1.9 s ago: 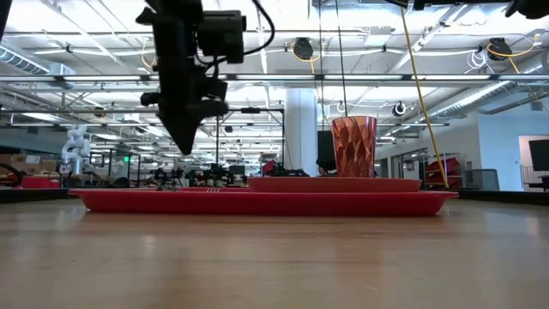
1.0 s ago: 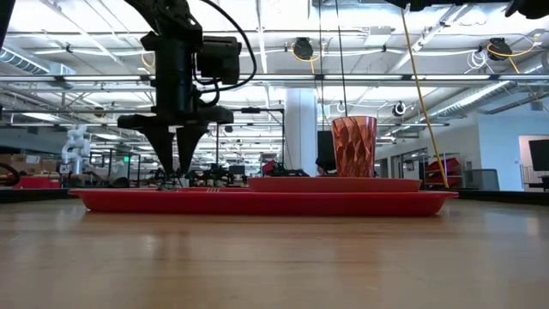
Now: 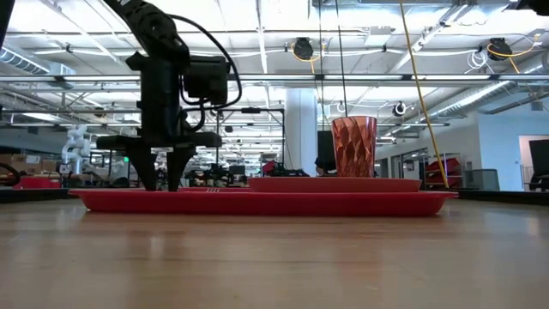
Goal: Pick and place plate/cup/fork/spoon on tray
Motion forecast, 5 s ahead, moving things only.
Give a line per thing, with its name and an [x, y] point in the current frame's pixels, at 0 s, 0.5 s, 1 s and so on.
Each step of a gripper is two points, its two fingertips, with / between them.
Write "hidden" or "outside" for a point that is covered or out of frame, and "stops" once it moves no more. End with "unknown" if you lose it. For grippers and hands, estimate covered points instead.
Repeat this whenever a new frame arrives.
gray spoon: [166, 190] [166, 190] [169, 190] [177, 190] stops
robot's left gripper: [155, 198]/[173, 198] [156, 197]/[174, 197] [159, 197]/[170, 197] [164, 197]/[166, 197] [165, 196]/[166, 196] [166, 195]/[166, 195] [165, 195]/[167, 195] [170, 183]/[171, 183] [213, 47]/[215, 47] [224, 71]/[225, 71] [210, 72]/[211, 71]
robot's right gripper: outside outside outside outside outside outside outside outside outside [332, 62]/[336, 59] [339, 91]/[340, 89]

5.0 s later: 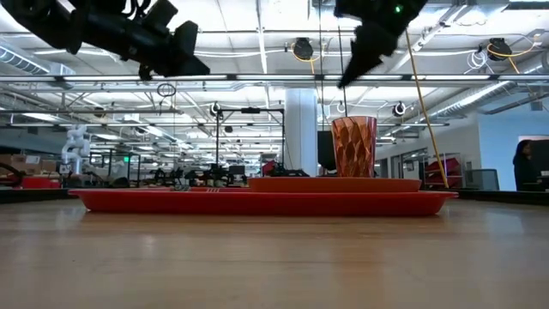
red tray: [263, 202] [263, 202] [263, 202] [263, 202] [263, 202] [263, 202] [263, 202] [263, 202] [274, 203] [281, 203] [284, 203]
orange-red plate: [335, 187] [335, 187] [335, 187] [319, 187] [306, 187] [306, 187] [306, 187] [306, 187] [314, 187] [321, 187] [324, 187]
faceted translucent orange cup: [354, 154] [354, 154] [354, 154] [354, 154] [354, 154] [354, 154] [354, 154] [354, 154] [360, 153] [365, 153] [368, 153]
robot's left gripper: [210, 72]/[211, 71] [196, 108]/[197, 107] [188, 128]/[189, 128] [188, 129]/[188, 129] [185, 134]/[185, 133] [177, 151]/[178, 151] [192, 165]/[193, 165] [197, 182]/[198, 182] [199, 188]/[199, 187] [199, 191]/[199, 190] [202, 185]/[202, 185]
robot's right gripper: [339, 91]/[340, 89] [397, 134]/[395, 130] [426, 181]/[421, 175] [402, 185]/[399, 180] [407, 186]/[403, 181] [407, 182]/[401, 177] [363, 102]/[362, 105] [343, 2]/[340, 15] outside/[343, 11] stops

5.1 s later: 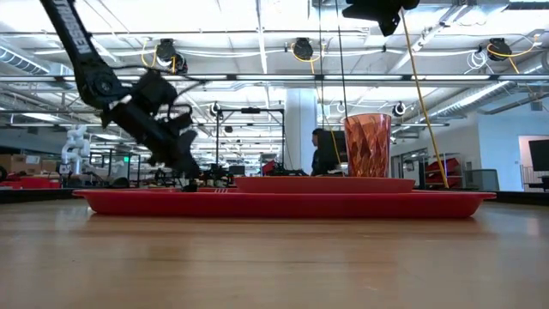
robot's left gripper: [203, 176]/[204, 176] [186, 150]/[187, 150] [190, 186]/[191, 186] [193, 192]/[194, 192] [191, 191]/[192, 191] [220, 83]/[220, 82] [179, 45]/[179, 44] [147, 64]/[146, 64] [140, 77]/[140, 77] stops
robot's right gripper: [345, 1]/[342, 14] [347, 32]/[345, 41] outside/[349, 6] outside/[350, 5] [353, 6]/[352, 17] [357, 31]/[356, 39] [398, 5]/[393, 16] [434, 19]/[428, 31] [435, 28]/[429, 40] [426, 50]/[420, 61] [426, 49]/[419, 60]

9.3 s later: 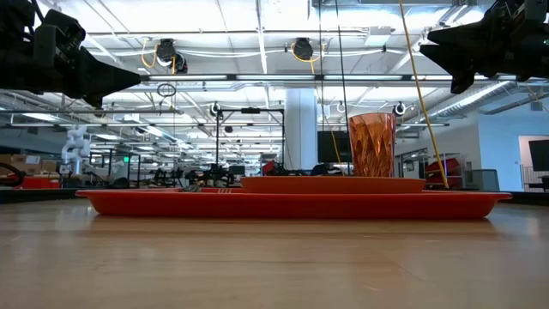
robot's right gripper: [426, 50]/[419, 60] [426, 44]/[420, 53] outside/[433, 13] outside [207, 15]/[207, 35] [219, 134]/[215, 142] [232, 163]/[229, 166] [199, 110]/[203, 124] [199, 108]/[202, 123] [229, 159]/[229, 165] [259, 193]/[257, 194]

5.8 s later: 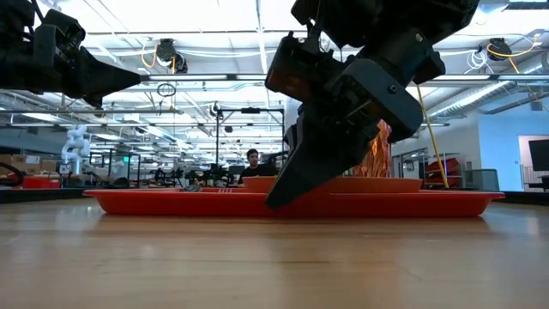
robot's right gripper: [268, 203]/[268, 203] [243, 176]/[243, 176] [221, 151]/[221, 151] [235, 187]/[235, 187] [235, 187]/[235, 187] [235, 187]/[235, 187] [235, 186]/[235, 188] [239, 192]/[238, 192] [227, 171]/[229, 170] [264, 209]/[262, 203] [278, 219]/[272, 212]

